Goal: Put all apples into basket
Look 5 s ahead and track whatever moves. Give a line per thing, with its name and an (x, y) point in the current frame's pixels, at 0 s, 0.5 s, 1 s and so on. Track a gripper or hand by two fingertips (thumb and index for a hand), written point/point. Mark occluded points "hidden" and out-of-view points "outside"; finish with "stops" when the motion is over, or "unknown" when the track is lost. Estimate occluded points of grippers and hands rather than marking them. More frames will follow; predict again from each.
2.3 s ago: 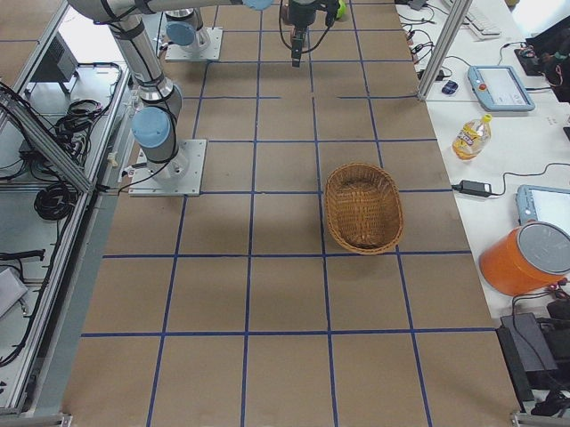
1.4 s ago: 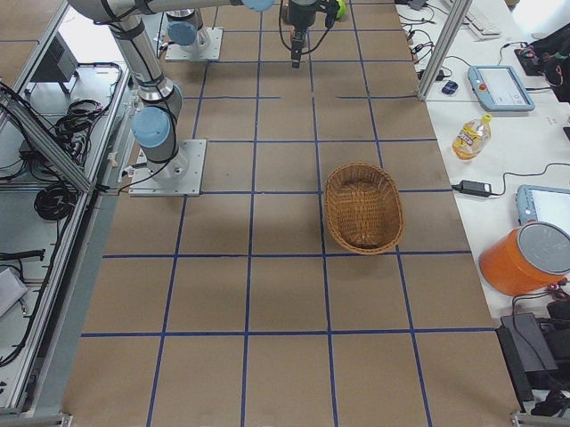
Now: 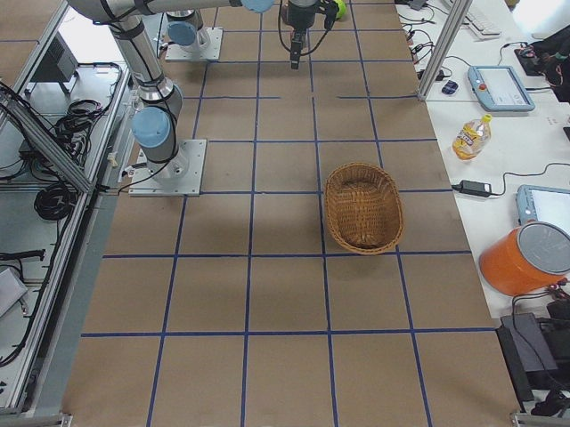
robot's left gripper: outside outside outside outside outside/(303, 3) (303, 9)/(302, 16) (303, 22)/(303, 29) (300, 28)/(299, 37) (297, 29)/(297, 38) (297, 31)/(297, 39) (305, 28)/(306, 36)

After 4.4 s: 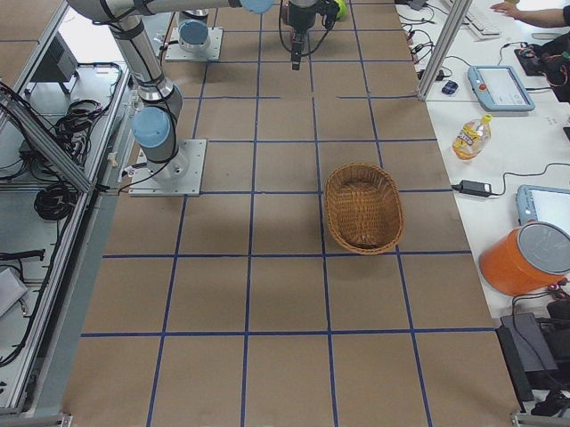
red apple: hidden hidden hidden (324, 68) (321, 78) (319, 88) stops
human hand: (498, 12)/(491, 7) (498, 12)/(491, 7) (498, 12)/(491, 7) (501, 14)/(494, 10) (515, 23)/(509, 21) (529, 33)/(523, 32) (530, 45)/(526, 46) (530, 49)/(525, 51) stops
robot's left gripper: (297, 30)/(297, 39) (302, 28)/(303, 35) (315, 42)/(319, 48) (322, 66)/(326, 72) (319, 79)/(322, 89) (318, 83)/(319, 93) (319, 70)/(322, 82) (326, 26)/(328, 36) outside/(327, 9) outside outside
robot's right gripper: (300, 51)/(296, 69) (300, 52)/(296, 69) (301, 51)/(297, 69) (301, 51)/(297, 69) (302, 53)/(298, 70) (301, 60)/(297, 78) (301, 75)/(297, 92) (305, 75)/(300, 92) (316, 70)/(309, 86) (322, 70)/(315, 84) (329, 71)/(322, 85)

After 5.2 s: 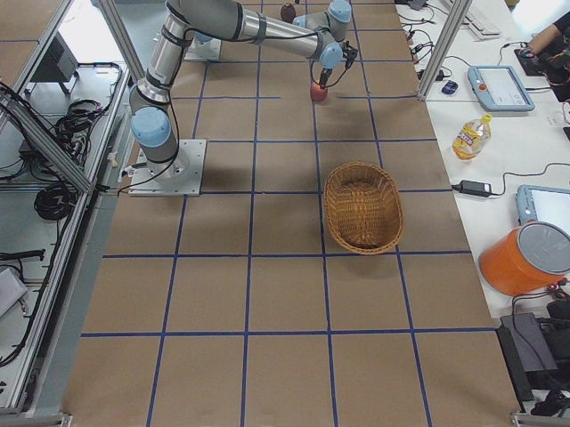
red apple: (319, 91) (319, 91) (319, 91) (320, 87) (329, 97) (346, 135) (363, 173) (367, 195) (365, 204) stops
dark purple apple: (288, 12) (288, 13) (288, 14) (290, 9) (298, 15) (307, 37) (316, 59) (318, 75) (317, 85) stops
robot's left gripper: outside/(295, 6) (289, 6)/(288, 12) (287, 9)/(286, 15) (289, 5)/(288, 11) (305, 5)/(302, 12) (314, 28)/(314, 36) (316, 53)/(318, 61) (316, 68)/(319, 76) (314, 78)/(316, 86) (324, 59)/(327, 68) (329, 12)/(330, 19)
robot's right gripper: (328, 75)/(322, 89) (322, 78)/(316, 91) (319, 82)/(313, 94) (319, 81)/(314, 91) (338, 71)/(332, 82) (359, 120)/(355, 136) (364, 167)/(360, 184) (363, 190)/(360, 206) (361, 196)/(358, 213) (358, 180)/(354, 201) (353, 108)/(346, 125)

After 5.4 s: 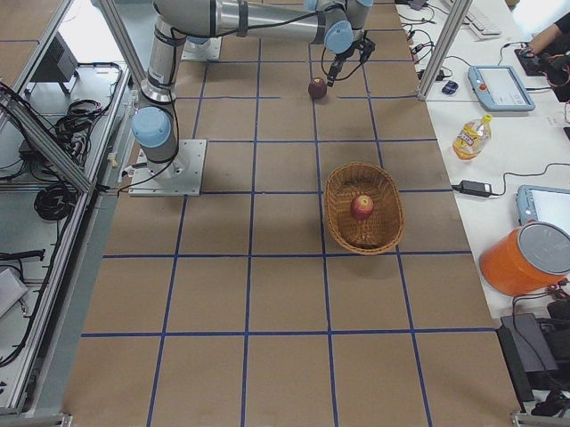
dark purple apple: (317, 88) (317, 88) (317, 89) (317, 89) (319, 88) (331, 84) (342, 104) (352, 148) (361, 192) (366, 218) (366, 223)
green apple: hidden hidden hidden (338, 9) (338, 8) (340, 4) (339, 11) (334, 31) (329, 50) (325, 65) (323, 75)
robot's left gripper: outside/(329, 3) outside/(333, 4) outside/(332, 3) outside/(331, 6) (341, 4)/(331, 9) (342, 6)/(334, 11) (345, 2)/(338, 7) (344, 18)/(341, 25) (330, 51)/(331, 61) (323, 72)/(325, 82) (325, 71)/(328, 82)
robot's right gripper: (338, 72)/(330, 86) (323, 67)/(315, 80) (324, 73)/(316, 86) (323, 77)/(315, 90) (322, 82)/(316, 93) (334, 75)/(327, 87) (356, 91)/(348, 106) (362, 149)/(360, 169) (367, 203)/(369, 223) (366, 215)/(368, 236) (364, 209)/(367, 233)

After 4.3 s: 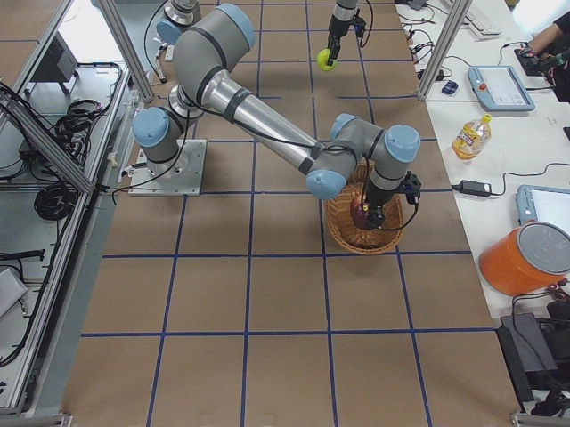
dark purple apple: (366, 216) (366, 221) (366, 226) (366, 230) stops
green apple: (326, 61) (324, 70) (322, 80) (321, 90) (321, 90) (321, 90) (320, 90) (318, 89) (317, 87) (323, 84) (337, 88)
robot's left gripper: (325, 63)/(327, 74) (322, 77)/(324, 88) (333, 43)/(335, 53) outside outside outside outside outside outside outside outside
robot's right gripper: (367, 212)/(370, 233) (366, 215)/(368, 236) (359, 192)/(361, 217) (352, 116)/(346, 138) (354, 83)/(346, 99) (350, 76)/(342, 90) (337, 77)/(331, 91) (327, 80)/(321, 93) (320, 82)/(315, 94) (324, 79)/(320, 90) (346, 89)/(341, 102)

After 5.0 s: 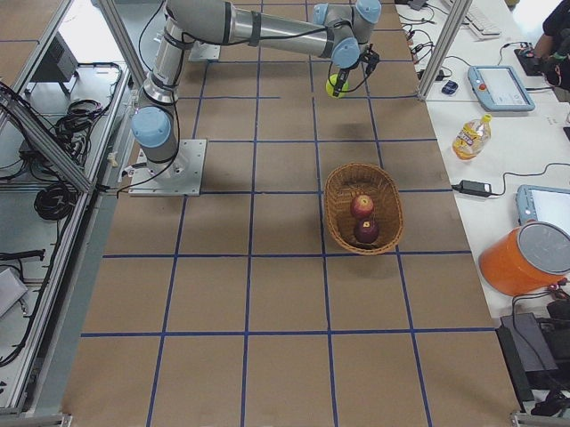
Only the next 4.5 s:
green apple: (337, 85) (342, 114) (348, 142) (353, 170) (354, 178) (353, 182) (348, 182) stops
robot's right gripper: (344, 86)/(339, 99) (358, 126)/(354, 141) (356, 151)/(353, 168) (356, 164)/(354, 181) (359, 168)/(358, 184) (355, 143)/(354, 164) (329, 82)/(325, 101) (314, 57)/(311, 74) (298, 62)/(295, 79) (301, 63)/(299, 80)

